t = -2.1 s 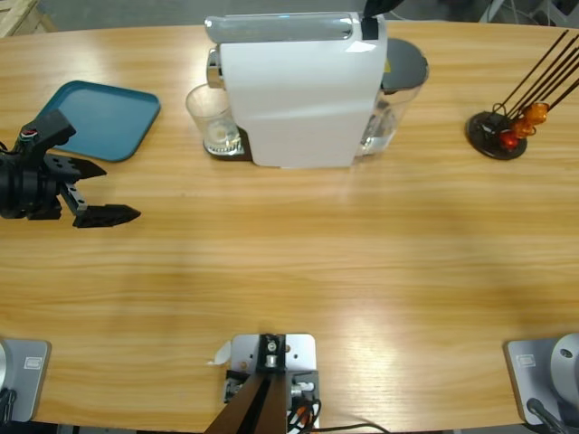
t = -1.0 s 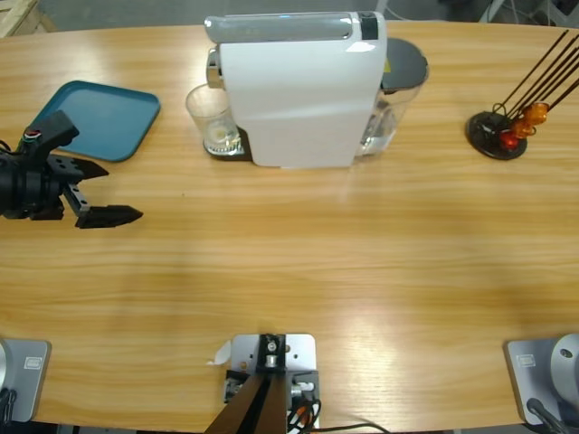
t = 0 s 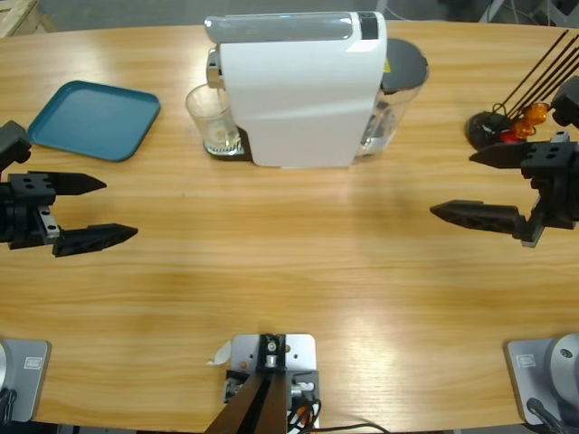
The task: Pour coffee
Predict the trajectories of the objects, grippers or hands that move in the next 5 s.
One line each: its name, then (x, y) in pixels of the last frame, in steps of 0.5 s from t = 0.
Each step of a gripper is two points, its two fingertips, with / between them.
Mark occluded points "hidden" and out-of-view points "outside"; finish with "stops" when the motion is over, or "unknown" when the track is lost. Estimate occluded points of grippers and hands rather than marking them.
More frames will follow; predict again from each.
robot's left gripper: (82, 183)/(109, 232) (87, 185)/(115, 233) (87, 189)/(116, 236) (91, 196)/(118, 248) (14, 170)/(52, 210) outside outside outside outside outside/(5, 225) outside/(25, 203)
robot's right gripper: (458, 207)/(495, 156) (455, 206)/(492, 155) (452, 206)/(489, 157) (449, 206)/(487, 157) (454, 208)/(491, 160) (507, 188)/(558, 139) (531, 170)/outside (531, 170)/outside (530, 170)/outside (529, 170)/outside (525, 171)/outside

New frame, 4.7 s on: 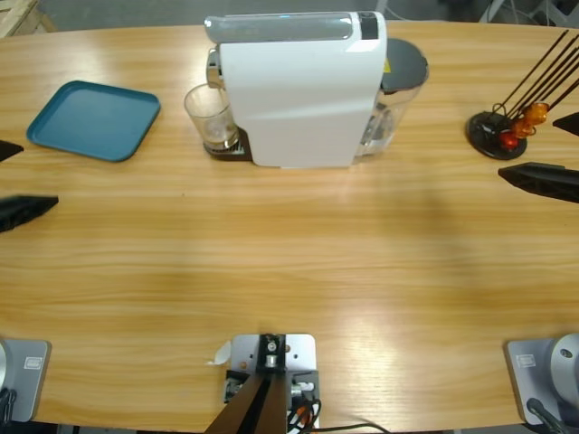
robot's left gripper: outside/(17, 203) outside/(26, 209) (1, 152)/(26, 210) (3, 155)/(28, 213) outside/(23, 203) outside/(5, 190) outside/(6, 189) outside/(9, 186) (28, 113)/(61, 166) (113, 72)/(139, 115) (97, 71)/(113, 112)
robot's right gripper: (529, 170)/outside (525, 171)/(577, 124) (525, 171)/(577, 124) (525, 171)/(577, 124) (525, 171)/(577, 124) (525, 171)/(577, 124) (524, 171)/(577, 124) (525, 171)/(577, 124) (523, 169)/(577, 123) (497, 165)/(548, 129) (486, 170)/(535, 135)

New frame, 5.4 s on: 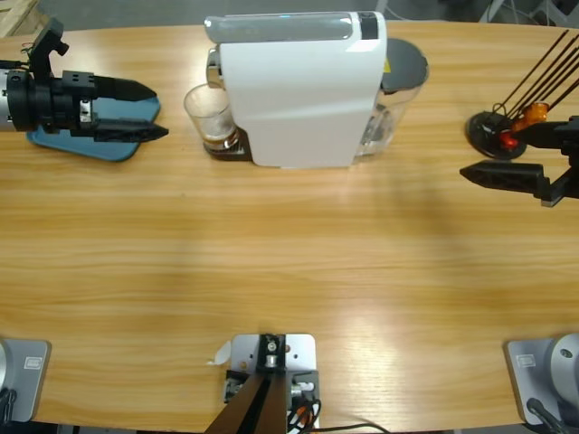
clear glass cup: (212, 118) (212, 118) (212, 118) (212, 118) (212, 118) (212, 118) (211, 117) (210, 118) (150, 103) (97, 97) (75, 101)
robot's left gripper: (136, 90)/(144, 128) (154, 90)/(161, 131) (164, 77)/(172, 116) (181, 75)/(189, 117) (193, 77)/(204, 119) (200, 89)/(207, 112) (205, 101)/(205, 101) (205, 102)/(205, 102) (162, 84)/(162, 84) (56, 90)/(56, 90) (59, 89)/(59, 89)
robot's right gripper: (486, 170)/(535, 135) (483, 168)/(532, 134) (475, 172)/(523, 138) (475, 172)/(523, 138) stops

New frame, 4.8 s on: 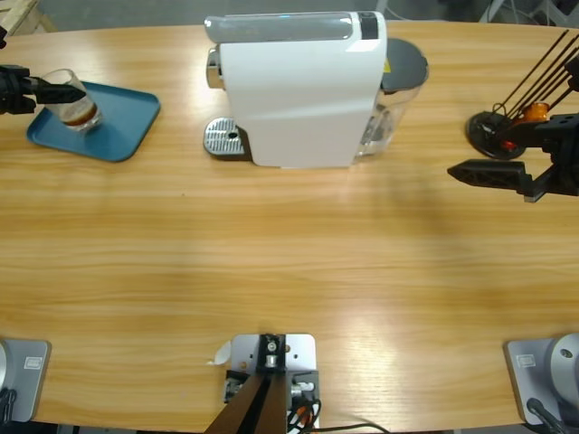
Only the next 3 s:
clear glass cup: (71, 100) (81, 102) stops
robot's left gripper: (54, 88)/(54, 88) (50, 86)/(84, 99) (61, 95)/(93, 108) outside/(10, 128) outside/(8, 182) outside/(26, 188) (22, 144)/(58, 174)

